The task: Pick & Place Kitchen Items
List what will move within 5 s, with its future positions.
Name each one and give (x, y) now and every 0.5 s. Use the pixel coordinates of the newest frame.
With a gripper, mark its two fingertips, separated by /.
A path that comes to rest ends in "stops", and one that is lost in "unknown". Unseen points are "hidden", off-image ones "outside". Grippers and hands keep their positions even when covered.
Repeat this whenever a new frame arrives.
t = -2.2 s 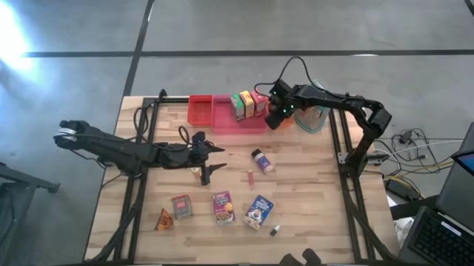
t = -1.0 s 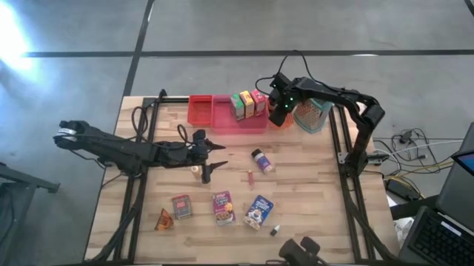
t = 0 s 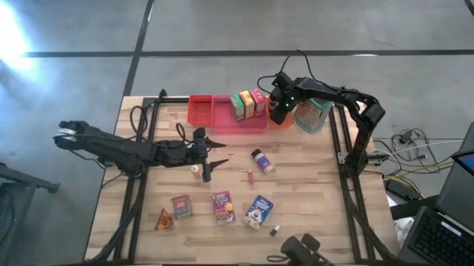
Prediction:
robot's right gripper: (277, 114)/(279, 112) (276, 118)/(278, 116) (275, 119)/(278, 115) (275, 117)/(279, 112) (276, 116)/(279, 111) (276, 122)/(278, 118) (261, 153)/(265, 149) (251, 168)/(258, 164) (248, 178)/(254, 175) stops

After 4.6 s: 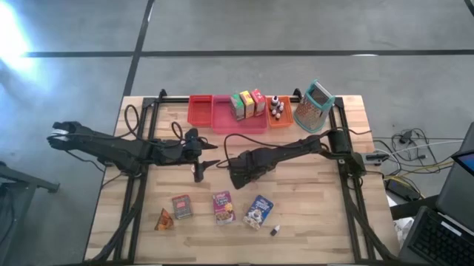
pink lip balm tube: hidden hidden hidden (232, 158) (221, 163) (217, 167) stops
robot's left gripper: (217, 147)/(220, 160) (217, 147)/(220, 160) (216, 148)/(219, 161) (216, 146)/(218, 160) (218, 158)/(214, 173) (231, 163)/(226, 178) (233, 166)/(229, 177) stops
robot's right gripper: (247, 177)/(253, 174) (250, 176)/(252, 175) (253, 175)/(255, 173) (240, 160)/(242, 158) (217, 167)/(218, 164) stops

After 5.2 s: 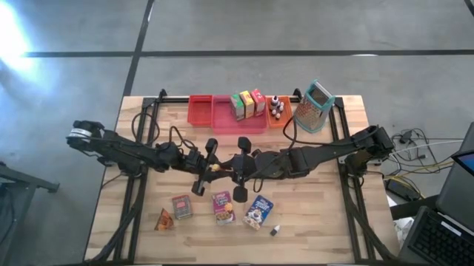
pink lip balm tube: (216, 168) (216, 167) (214, 168) (214, 170) (221, 177) (228, 177) (230, 177) stops
robot's left gripper: (232, 169)/(230, 174) (228, 170)/(227, 175) (219, 169)/(219, 173) (218, 173)/(217, 177) (226, 179)/(225, 183) (234, 180)/(233, 184) stops
robot's right gripper: (216, 170)/(217, 167) (226, 171)/(227, 163) (229, 173)/(230, 164) (230, 173)/(232, 163) (230, 176)/(231, 167) (234, 177)/(235, 168) (234, 177)/(235, 170) (234, 177)/(234, 171) stops

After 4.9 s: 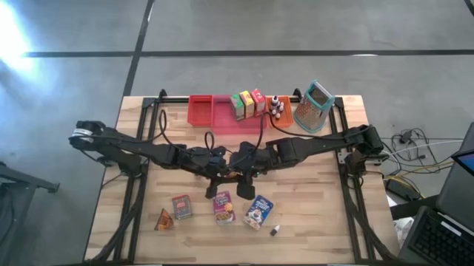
pink lip balm tube: (233, 175) (233, 174) hidden hidden hidden hidden hidden hidden hidden hidden (282, 106)
robot's left gripper: (237, 178)/(236, 182) (237, 178)/(236, 182) (237, 175)/(235, 185) (226, 152)/(228, 165) (220, 147)/(222, 160) (218, 146)/(220, 159) stops
robot's right gripper: (231, 179)/(231, 173) (231, 178)/(231, 174) (238, 177)/(239, 173) (255, 180)/(256, 176) (259, 172)/(260, 169) (269, 144)/(270, 141) (279, 119)/(282, 117) (283, 112)/(285, 110) (280, 113)/(282, 111) (277, 109)/(279, 106) (283, 110)/(284, 107)

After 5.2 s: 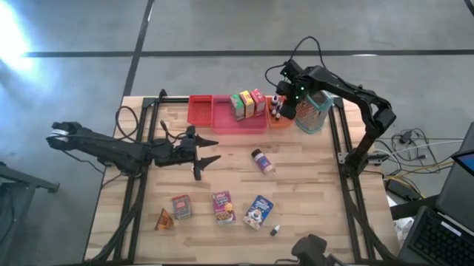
robot's right gripper: (283, 109)/(284, 106) (283, 109)/(284, 106) (282, 111)/(283, 108) (282, 113)/(283, 110) (281, 115)/(282, 113) (280, 116)/(281, 114) (279, 118)/(282, 112) (279, 108)/(281, 103) (274, 105)/(275, 101) (272, 127)/(272, 125) (265, 163)/(265, 160)

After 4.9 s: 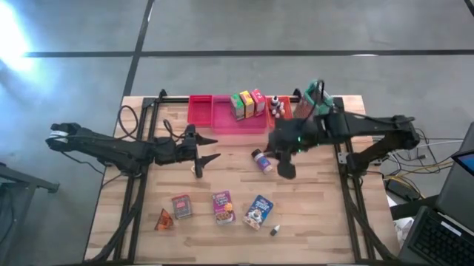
robot's left gripper: (218, 141)/(221, 154) (217, 144)/(220, 156) (216, 146)/(219, 158) (215, 149)/(218, 160) (213, 151)/(217, 161) (214, 151)/(217, 161) (214, 151)/(217, 161) (214, 151)/(217, 161) (214, 150)/(217, 160) (214, 152)/(218, 161) (216, 176)/(216, 181)
robot's right gripper: (265, 156)/(265, 153) (264, 190)/(264, 190) (276, 216)/(276, 216) (283, 225)/(284, 220) (279, 243)/(281, 231) (282, 238)/(280, 227) (281, 237)/(277, 229) (280, 237)/(275, 228) (279, 235)/(275, 228) (277, 234)/(275, 231) (261, 220)/(259, 218)

